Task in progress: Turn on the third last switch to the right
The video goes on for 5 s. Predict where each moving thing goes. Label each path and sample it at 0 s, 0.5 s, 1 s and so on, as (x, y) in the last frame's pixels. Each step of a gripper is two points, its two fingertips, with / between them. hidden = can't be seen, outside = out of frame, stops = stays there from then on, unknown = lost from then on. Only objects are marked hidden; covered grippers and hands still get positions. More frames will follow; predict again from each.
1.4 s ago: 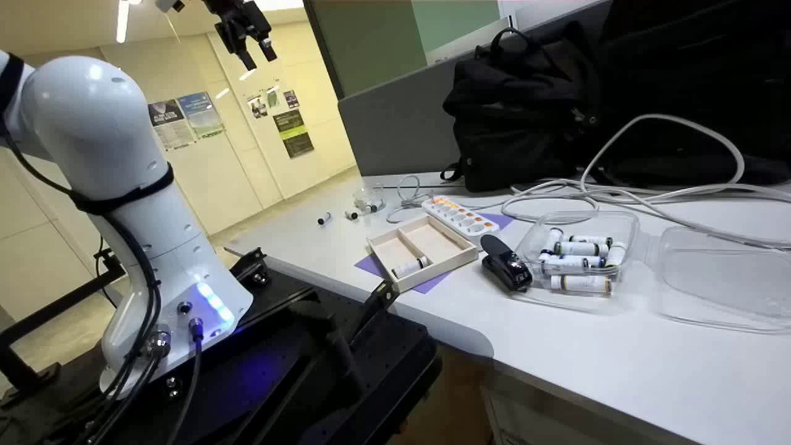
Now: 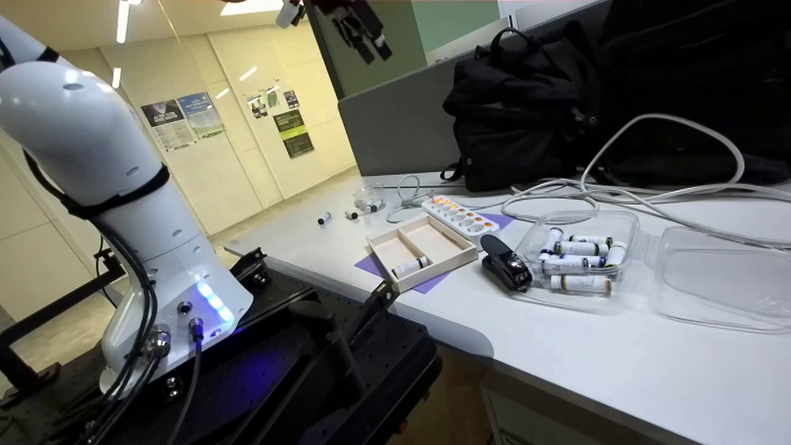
gripper: (387, 54)/(370, 59) (392, 56)/(375, 61) (392, 57)/(375, 62) (419, 106)/(402, 108) (449, 171)/(439, 171) (457, 208)/(457, 208) (464, 216)/(463, 216) (465, 212)/(465, 212) (464, 203)/(464, 203) (465, 195)/(465, 195) (472, 199)/(471, 199)

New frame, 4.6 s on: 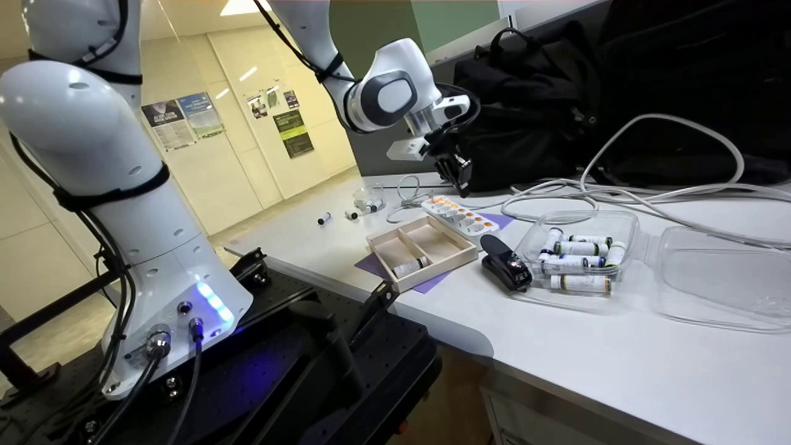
gripper: (466, 194)/(466, 194) (472, 201)/(472, 201) (476, 210)/(476, 210) (479, 211)/(479, 211) (479, 210)/(479, 210) (480, 211)/(480, 211) (474, 209)/(474, 209) (472, 210)/(472, 210) (470, 212)/(470, 212) (474, 211)/(474, 211) (483, 212)/(483, 212)

